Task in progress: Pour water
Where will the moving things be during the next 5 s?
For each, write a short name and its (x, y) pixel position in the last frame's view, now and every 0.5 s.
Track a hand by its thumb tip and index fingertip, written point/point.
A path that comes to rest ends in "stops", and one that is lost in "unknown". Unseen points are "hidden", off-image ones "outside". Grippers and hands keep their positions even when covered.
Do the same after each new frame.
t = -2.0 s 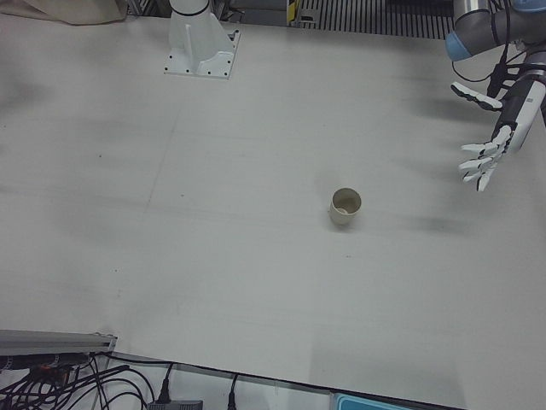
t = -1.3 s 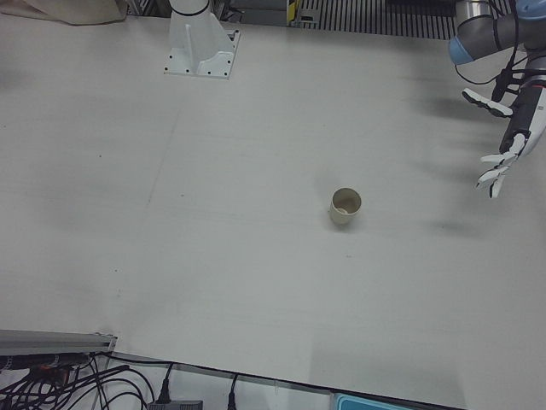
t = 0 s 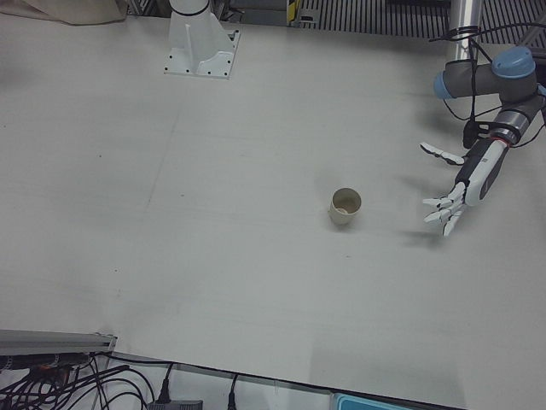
beige paper cup: (345, 206) (345, 206) (345, 206) (345, 206) (345, 206) (344, 206) (342, 205) (339, 205) (337, 205) (334, 206) (331, 207)
right robot hand: (421, 144)/(423, 202) (401, 159)/(406, 214) (382, 174)/(389, 227) (370, 174)/(375, 230) (360, 170)/(361, 228) (346, 171)/(344, 228) (339, 173)/(336, 222) (331, 174)/(329, 216) (324, 177)/(323, 213) (320, 184)/(321, 215) (316, 190)/(318, 218)

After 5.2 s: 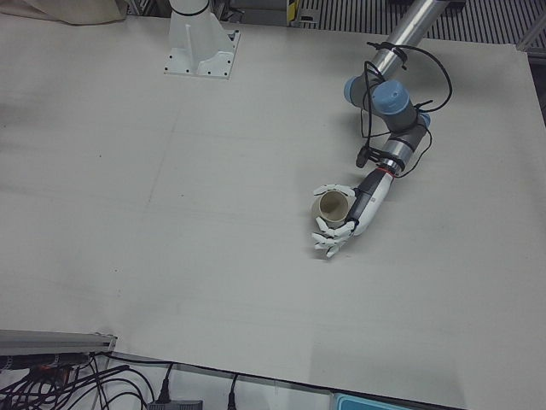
beige paper cup: (330, 208) (328, 205) (325, 203) (326, 202) (327, 200) (326, 198) (325, 196) (326, 196) (327, 196) (325, 191) (322, 183)
right robot hand: (314, 193)/(317, 219) (311, 190)/(315, 216) (308, 187)/(312, 214) (309, 186)/(312, 213) (310, 185)/(314, 211) (309, 182)/(312, 208) (308, 180)/(312, 207) (309, 180)/(313, 206) (310, 180)/(314, 206) (308, 175)/(311, 201) (304, 167)/(307, 193)

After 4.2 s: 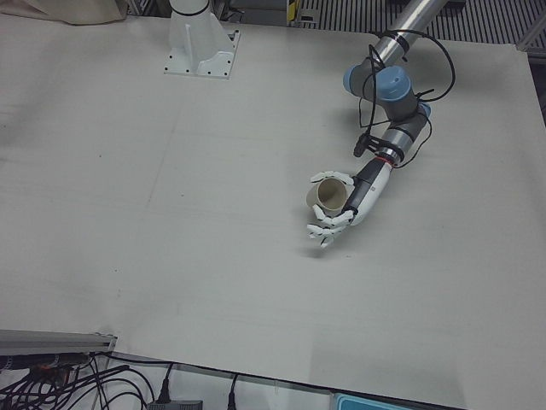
beige paper cup: (327, 196) (324, 188) (321, 181) (317, 174) (262, 163) (210, 146) (158, 128) (182, 129) (281, 150) (355, 169) (323, 180)
right robot hand: (311, 180)/(314, 206) (307, 172)/(310, 198) (303, 164)/(306, 191) (299, 156)/(302, 183) (247, 145)/(243, 171) (199, 128)/(189, 153) (151, 110)/(136, 134) (175, 112)/(161, 136) (268, 134)/(263, 157) (337, 153)/(339, 177) (307, 166)/(305, 187)

